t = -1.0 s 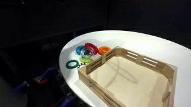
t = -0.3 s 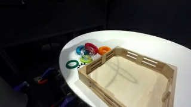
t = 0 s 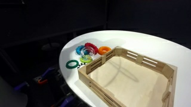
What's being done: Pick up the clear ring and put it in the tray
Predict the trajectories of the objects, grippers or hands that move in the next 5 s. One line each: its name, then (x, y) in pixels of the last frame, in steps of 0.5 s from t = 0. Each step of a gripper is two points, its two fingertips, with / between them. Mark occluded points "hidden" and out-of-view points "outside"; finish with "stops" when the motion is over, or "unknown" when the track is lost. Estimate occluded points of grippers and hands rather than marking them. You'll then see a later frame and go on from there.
clear ring with beads: (87, 53) (87, 53) (87, 53) (87, 53) (87, 53) (87, 53) (87, 53) (87, 53) (90, 52) (88, 48) (91, 40)
gripper: outside (80, 4)/(71, 3) (87, 20)/(81, 17) (88, 25)/(82, 22) (86, 31)/(81, 26) (89, 39)/(86, 33) (91, 45)/(88, 37) (89, 50)/(86, 42) (89, 51)/(87, 45) (87, 47)/(87, 44) (89, 39)/(88, 37)

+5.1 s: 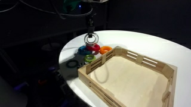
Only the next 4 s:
clear ring with beads: (91, 39) (103, 37) (111, 44) (117, 53) (116, 61) (115, 65) stops
gripper: (90, 38)/(90, 36) (102, 34)/(102, 32) (112, 38)/(112, 35) (116, 51)/(116, 48) (115, 58)/(115, 55) (112, 59)/(113, 51) (103, 47)/(101, 39) (90, 36)/(85, 30) (88, 20)/(81, 17)

